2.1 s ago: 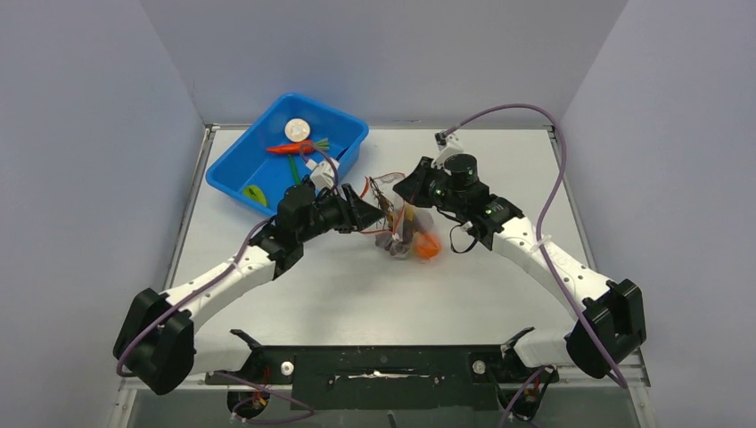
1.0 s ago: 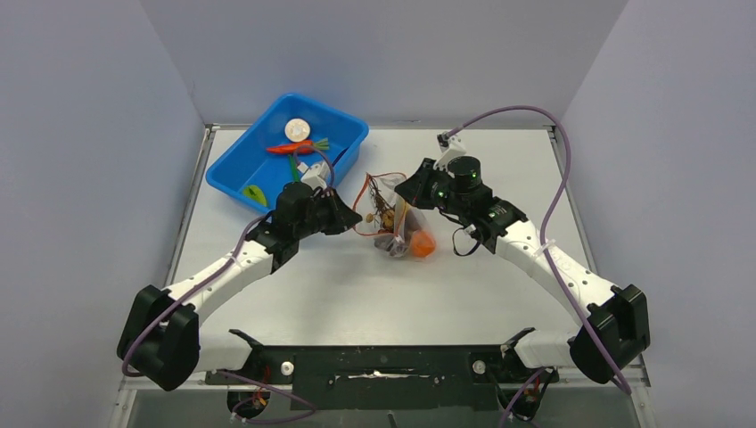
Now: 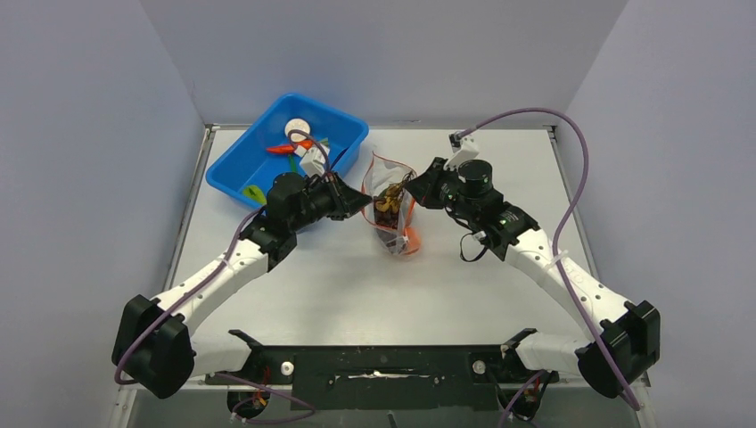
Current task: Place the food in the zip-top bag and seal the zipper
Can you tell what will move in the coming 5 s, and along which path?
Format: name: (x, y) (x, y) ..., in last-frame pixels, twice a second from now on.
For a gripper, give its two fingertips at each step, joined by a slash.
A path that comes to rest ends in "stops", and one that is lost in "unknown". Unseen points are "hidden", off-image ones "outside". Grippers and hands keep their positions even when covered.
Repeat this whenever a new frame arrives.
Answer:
clear zip-top bag with red zipper: (391, 205) (392, 210) (393, 216) (395, 215) (395, 214) (396, 212) (398, 211) (400, 210) (403, 211) (407, 213) (410, 213)
robot's left gripper: (370, 197)/(370, 197) (334, 176)/(351, 176) (281, 156)/(302, 151) (274, 150)/(287, 138) (281, 148)/(286, 134) (283, 152)/(287, 139) (283, 158)/(286, 145) (283, 152)/(285, 142) (285, 154)/(287, 147) (285, 154)/(287, 144) (288, 146)/(290, 136)
robot's right gripper: (408, 185)/(408, 185) (408, 193)/(408, 193) (408, 196)/(408, 196) (409, 193)/(409, 193) (411, 188)/(411, 188) (414, 186)/(414, 186) (417, 184)/(417, 184) (420, 184)/(420, 184) (424, 187)/(424, 187) stops

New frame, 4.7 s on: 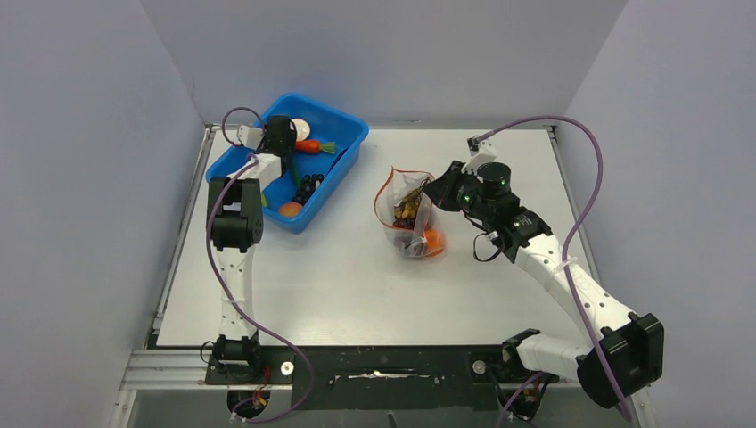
clear zip-top bag with red zipper: (410, 213) (410, 213) (411, 213) (411, 213) (411, 215) (404, 219) (394, 225) (378, 231) stops
orange toy carrot with green top: (307, 147) (308, 145) (308, 144) (307, 147) (298, 143) (302, 149) (311, 160) (342, 180) (356, 203) (361, 216) (365, 221)
robot's left gripper: (286, 145)/(288, 135) (289, 150)/(291, 140) (291, 147)/(292, 139) (292, 148)/(293, 143) (276, 135)/(277, 131) (265, 138)/(268, 134) (286, 147)/(289, 144) (334, 162)/(337, 163) (346, 190)/(350, 192) (359, 208)/(363, 210) (348, 209)/(360, 217)
robot's right gripper: (426, 188)/(426, 188) (427, 188)/(427, 188) (427, 186)/(427, 186) (427, 186)/(427, 186) (427, 189)/(427, 189) (411, 201)/(411, 201) (393, 207)/(393, 207) (386, 202)/(386, 202) stops

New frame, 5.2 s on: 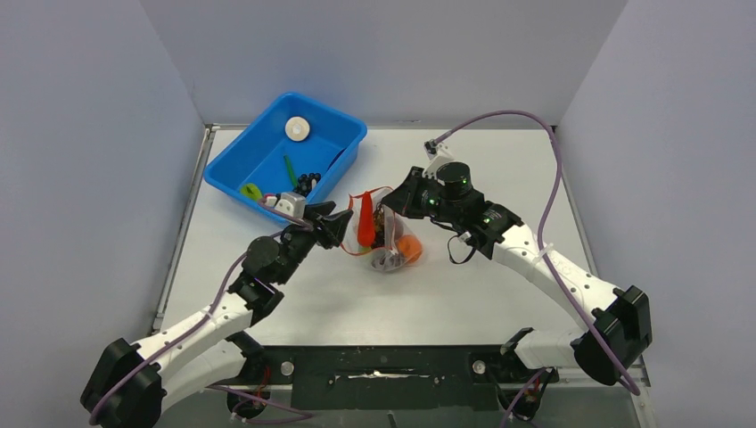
clear zip-top bag with red zipper: (380, 231) (380, 231) (374, 228) (380, 233) (390, 242) (384, 245) (379, 247) (379, 244) stops
orange toy carrot with green top: (366, 223) (370, 223) (371, 219) (377, 225) (386, 235) (380, 242) (374, 246) (372, 242) (370, 238) (370, 234) (373, 232)
robot's left gripper: (335, 203)/(349, 209) (339, 219)/(346, 221) (348, 212)/(348, 212) (346, 216)/(353, 221) (336, 232)/(346, 250) (352, 251)/(356, 269) (371, 268)/(370, 287) (379, 269)/(379, 289) (375, 255)/(379, 274) (377, 262)/(378, 267) (376, 253)/(376, 253)
robot's right gripper: (385, 200)/(385, 200) (386, 200)/(386, 200) (389, 199)/(389, 199) (389, 198)/(389, 198) (389, 213)/(389, 213) (377, 220)/(377, 220) (371, 216)/(371, 216) (373, 209)/(373, 209) (373, 209)/(373, 209) (373, 210)/(373, 210) (388, 216)/(400, 206)

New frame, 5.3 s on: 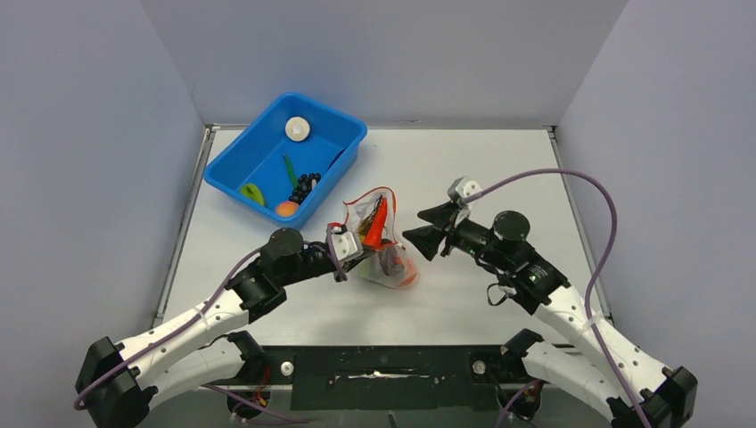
clear zip-top bag with red zipper: (379, 240) (379, 238) (380, 238) (377, 241) (374, 245) (375, 247) (380, 250) (385, 255) (384, 255) (380, 258) (377, 258)
orange toy carrot with green top: (374, 231) (376, 228) (376, 228) (374, 232) (372, 238) (372, 240) (373, 244) (374, 252) (373, 254) (368, 258) (364, 259)
robot's left gripper: (376, 249)/(376, 249) (376, 247)/(376, 247) (377, 247)/(377, 247) (380, 242)/(384, 255) (392, 243)/(392, 261) (396, 253)/(396, 259) (396, 252)/(396, 253) (394, 249)/(394, 250) (395, 249)/(395, 250) (383, 237)/(383, 238) (365, 231)/(365, 232)
robot's right gripper: (405, 230)/(417, 215) (406, 245)/(416, 227) (399, 248)/(404, 238) (397, 249)/(397, 249) (393, 257)/(393, 257) (391, 262)/(391, 262) (397, 256)/(397, 256) (397, 255)/(399, 247) (392, 249)/(392, 249) (403, 244)/(403, 244) (415, 233)/(415, 233)

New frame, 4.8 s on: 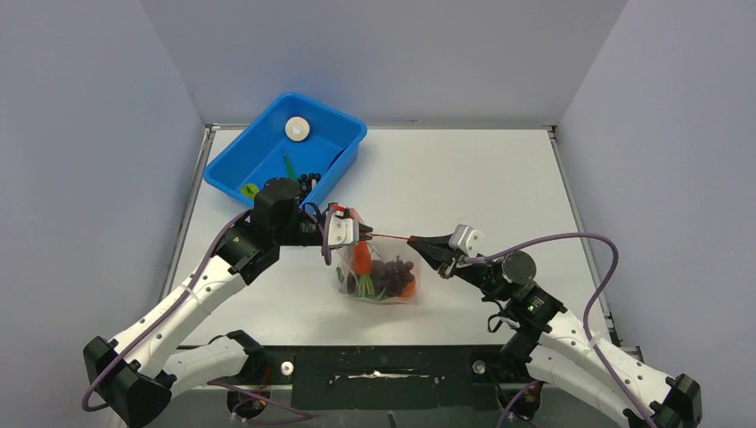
clear zip-top bag with red zipper: (376, 261) (378, 253) (385, 254) (399, 249) (404, 249) (412, 258) (423, 243) (435, 223) stops
orange toy carrot with green top: (363, 261) (366, 255) (371, 258) (380, 256) (383, 257) (394, 271) (402, 247) (412, 213) (424, 197) stops
robot's left gripper: (371, 232)/(371, 233) (360, 231)/(360, 232) (350, 232)/(350, 233) (342, 233)/(342, 234) (345, 235)/(345, 236) (344, 231)/(349, 242) (333, 214)/(346, 229) (324, 212)/(345, 226) (297, 203)/(326, 209) (274, 186)/(305, 189) (269, 186)/(301, 188)
robot's right gripper: (410, 237)/(410, 237) (422, 231)/(422, 231) (435, 225)/(435, 225) (454, 217)/(454, 217) (459, 217)/(459, 217) (456, 225)/(456, 225) (469, 209)/(469, 209) (482, 203)/(491, 205) (471, 193)/(502, 198) (471, 191)/(503, 189) (472, 194)/(504, 190)

